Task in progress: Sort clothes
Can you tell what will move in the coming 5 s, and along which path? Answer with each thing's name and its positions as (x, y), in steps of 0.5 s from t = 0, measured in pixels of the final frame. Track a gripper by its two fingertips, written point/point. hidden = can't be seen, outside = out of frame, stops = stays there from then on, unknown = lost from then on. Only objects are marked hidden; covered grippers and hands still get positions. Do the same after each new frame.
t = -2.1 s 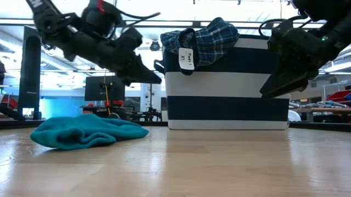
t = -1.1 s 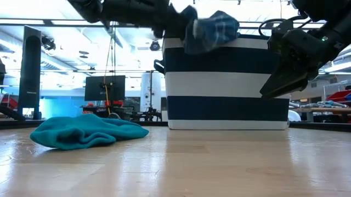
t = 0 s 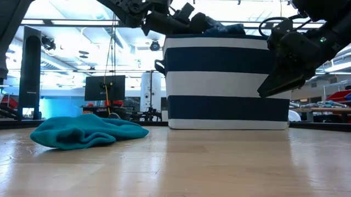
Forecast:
robot's left gripper: (209, 41)/(209, 41) (204, 59)/(204, 59) (210, 60)/(210, 60) (214, 43)/(214, 43) (214, 86)/(214, 86) (213, 75)/(213, 75) (205, 55)/(205, 55) (202, 16)/(202, 16) outside (126, 7)/(126, 7) (116, 36)/(116, 36)
robot's right gripper: (257, 93)/(259, 98) (257, 93)/(259, 98) (256, 93)/(258, 97) (256, 93)/(258, 97) (253, 94)/(256, 98) (252, 94)/(255, 98) (252, 94)/(255, 97) (252, 94)/(255, 97) (250, 90)/(252, 95) (237, 69)/(240, 77) (192, 41)/(193, 48)

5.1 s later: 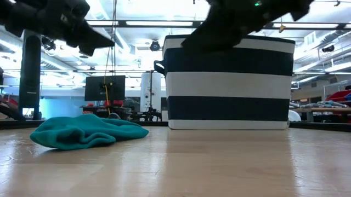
teal sock: (87, 132) (87, 132) (86, 131) (100, 131) (124, 91) (162, 36) (190, 8) hidden hidden hidden hidden
robot's left gripper: (114, 43)/(114, 43) (109, 56)/(109, 56) (106, 57)/(106, 57) (106, 57)/(106, 57) (106, 58)/(106, 58) (105, 58)/(105, 58) (105, 58)/(105, 58) (105, 59)/(105, 59) (106, 57)/(106, 57) (100, 68)/(100, 68) (95, 71)/(95, 71)
robot's right gripper: (180, 45)/(183, 52) (137, 86)/(143, 88) (120, 125)/(128, 122) (122, 132)/(123, 132) (139, 85)/(140, 85) outside (213, 20)/(213, 20) (215, 82)/(215, 82) (213, 96)/(218, 96) (217, 61)/(223, 63) (225, 35)/(231, 39)

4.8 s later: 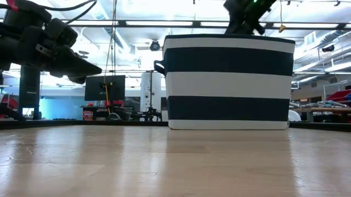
robot's left gripper: (99, 70)/(99, 70) (88, 61)/(88, 61) (87, 52)/(87, 52) (87, 52)/(87, 52) (87, 52)/(87, 52) (87, 52)/(87, 52) (87, 52)/(87, 52) (89, 44)/(89, 44) (89, 32)/(89, 32) stops
robot's right gripper: (224, 42)/(230, 45) (227, 34)/(232, 38) (230, 15)/(233, 24) outside/(251, 4) (274, 25)/(267, 36) (282, 56)/(275, 65) (272, 70)/(269, 76) (268, 71)/(267, 76) stops

